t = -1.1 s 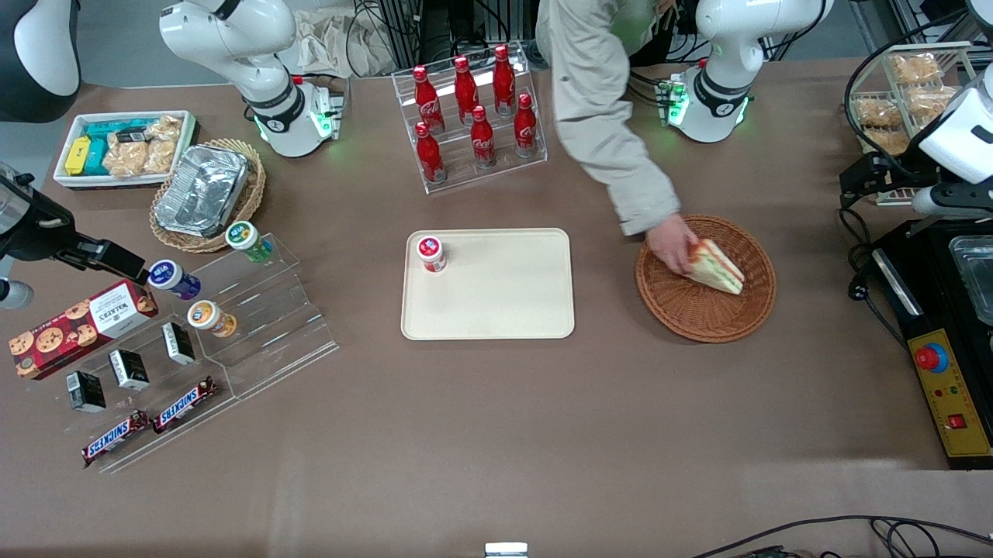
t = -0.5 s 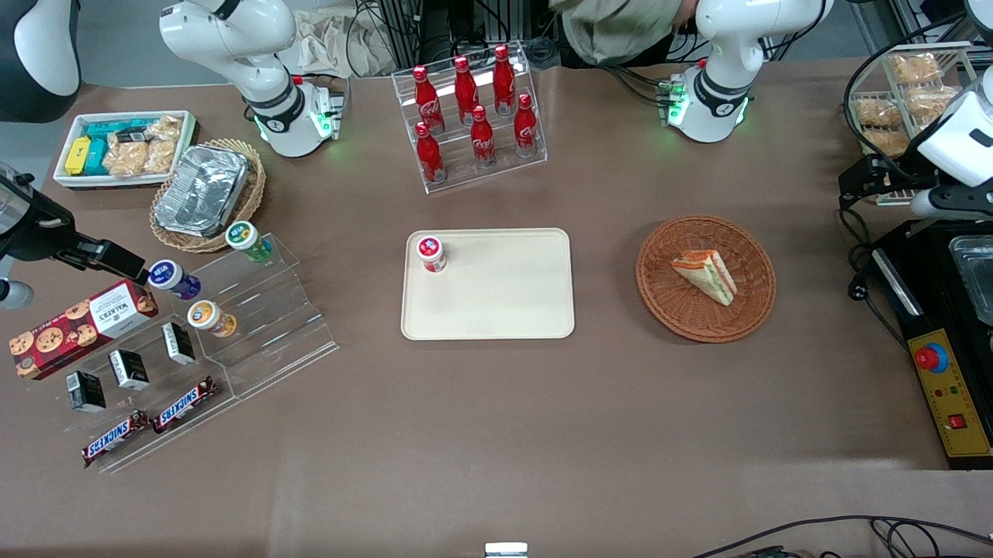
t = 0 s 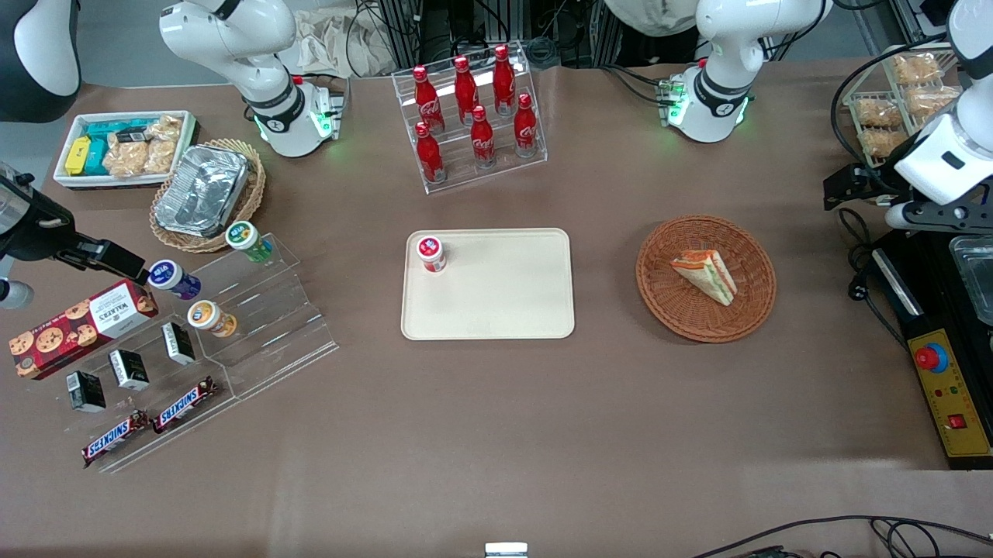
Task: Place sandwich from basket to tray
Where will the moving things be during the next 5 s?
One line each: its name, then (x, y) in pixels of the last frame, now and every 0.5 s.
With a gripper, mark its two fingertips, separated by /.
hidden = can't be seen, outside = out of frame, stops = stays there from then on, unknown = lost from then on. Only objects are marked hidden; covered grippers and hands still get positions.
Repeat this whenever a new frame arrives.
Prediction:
wrapped triangular sandwich: (706, 274) (706, 274) (706, 274) (706, 274) (706, 274) (706, 274) (706, 274) (707, 275) (721, 266) (753, 242) (771, 229)
gripper: (826, 204)/(885, 207) (789, 220)/(838, 216) (757, 238)/(797, 223) (729, 261)/(757, 237) (712, 274)/(737, 250) (701, 280)/(725, 256) (697, 279)/(720, 256) (702, 281)/(711, 269) (711, 268)/(717, 261) (754, 235)/(761, 230) (769, 223)/(777, 220)

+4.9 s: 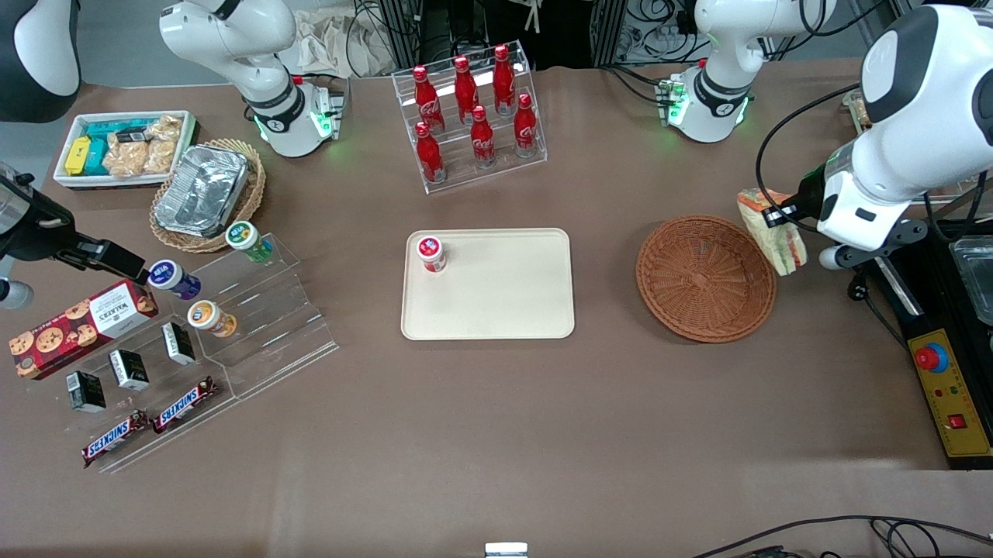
wrapped triangular sandwich: (773, 229) (757, 229) (708, 235) (646, 261) (626, 275) (587, 292) (547, 293) stops
gripper: (769, 223)/(777, 220) (754, 221)/(763, 218) (701, 223)/(710, 221) (636, 244)/(644, 243) (614, 256)/(622, 255) (579, 276)/(586, 277) (538, 275)/(545, 276) (537, 281)/(543, 282) (551, 279)/(582, 282) (619, 291)/(668, 289) (718, 295)/(775, 293)

